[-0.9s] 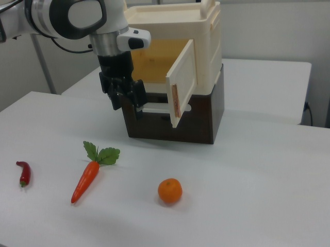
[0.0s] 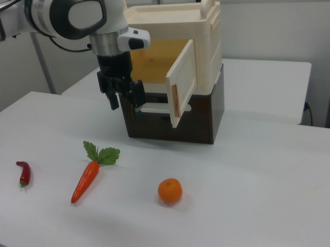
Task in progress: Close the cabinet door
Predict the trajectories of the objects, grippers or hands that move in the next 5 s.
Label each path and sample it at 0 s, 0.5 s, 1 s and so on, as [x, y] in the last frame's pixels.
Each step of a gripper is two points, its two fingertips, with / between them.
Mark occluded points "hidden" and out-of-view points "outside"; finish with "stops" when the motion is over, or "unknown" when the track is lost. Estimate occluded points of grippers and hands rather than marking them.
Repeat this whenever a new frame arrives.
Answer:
cream cabinet door with brown handle: [183, 81] [183, 81] [183, 81] [183, 81] [180, 81] [174, 80] [168, 79] [163, 74] [159, 67] [158, 64] [158, 63]
gripper: [138, 118]/[117, 109] [131, 122]/[121, 118] [126, 128]/[126, 128] [150, 141]/[149, 141] [206, 134]/[206, 134] [213, 117]/[213, 118] [187, 97]/[187, 97] [157, 91]/[156, 91] [130, 84]/[129, 84] [124, 71]/[124, 71] [133, 67]/[133, 67]

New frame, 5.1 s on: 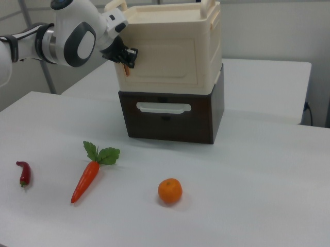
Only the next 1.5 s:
gripper: [133, 66]/[133, 66] [121, 72]/[120, 72] [103, 97]/[102, 97] [106, 117]/[91, 108]

